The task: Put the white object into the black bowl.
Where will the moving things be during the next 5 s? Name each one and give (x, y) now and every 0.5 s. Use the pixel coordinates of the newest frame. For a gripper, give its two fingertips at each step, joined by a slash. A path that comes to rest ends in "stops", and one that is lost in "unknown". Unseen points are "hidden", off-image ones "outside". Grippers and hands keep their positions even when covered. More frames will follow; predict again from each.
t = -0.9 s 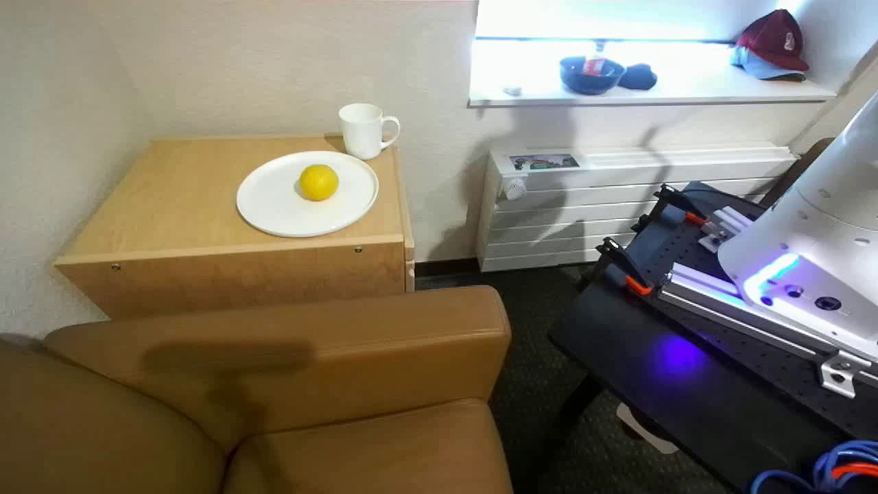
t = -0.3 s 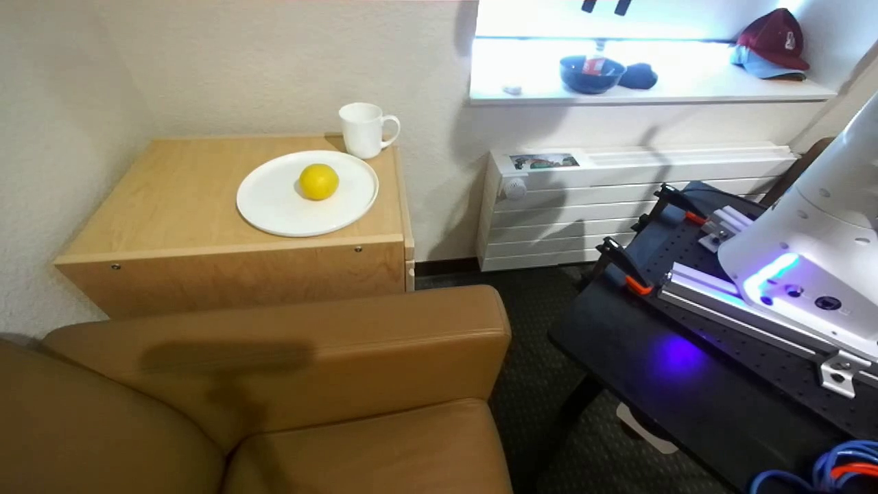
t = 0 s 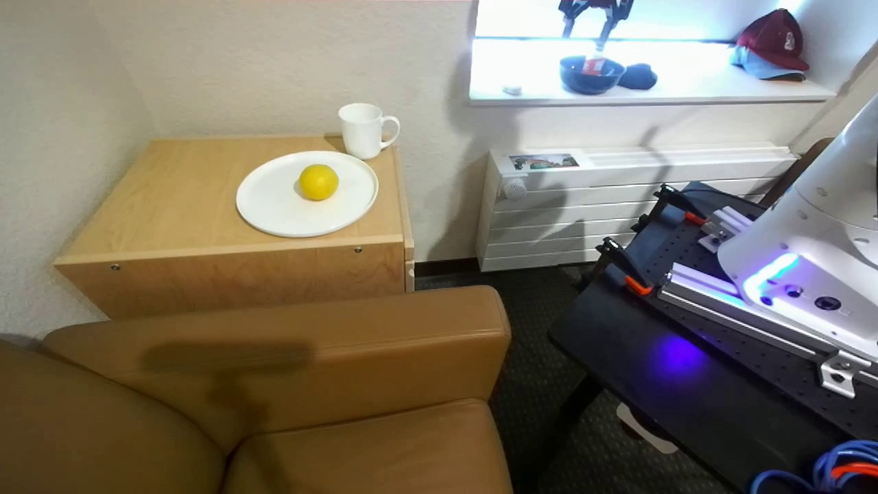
small white object: (512, 86) (512, 86) (512, 86) (512, 86) (512, 86) (512, 86) (512, 86) (512, 86) (513, 87) (515, 87) (529, 78)
gripper: (600, 42)/(567, 40) (591, 46)/(555, 41) (574, 51)/(540, 40) (558, 67)/(527, 55) (527, 76)/(506, 60) (524, 80)/(506, 65) (524, 84)/(506, 69) (523, 89)/(505, 75) (528, 102)/(509, 89) (525, 100)/(511, 90) (532, 81)/(520, 71)

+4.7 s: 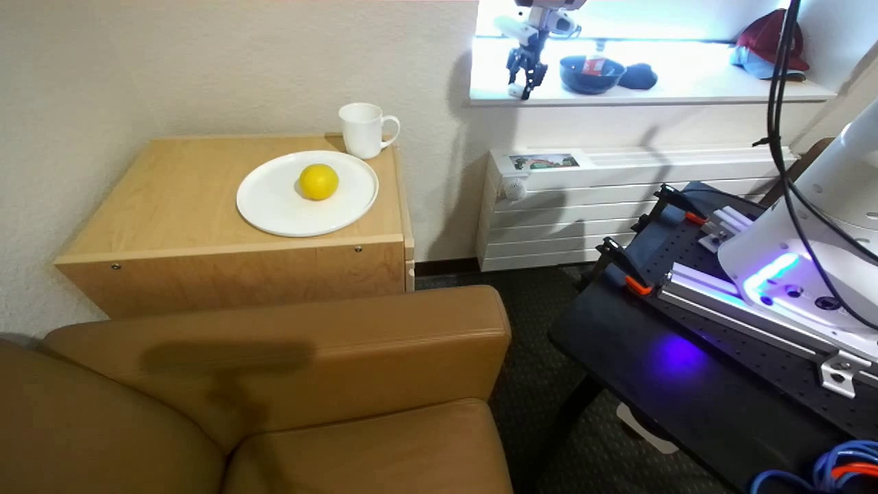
small white object: (516, 88) (541, 69) (565, 50) (580, 42) (575, 54) (572, 63) (572, 68) (574, 69) hidden hidden hidden
gripper: (525, 99)/(511, 90) (553, 55)/(541, 43) (586, 46)/(574, 34) (584, 58)/(572, 47) (580, 70)/(568, 60) (579, 79)/(567, 70) (577, 81)/(565, 71) (578, 85)/(567, 76) (582, 86)/(567, 73) (573, 71)/(559, 56) (563, 12)/outside

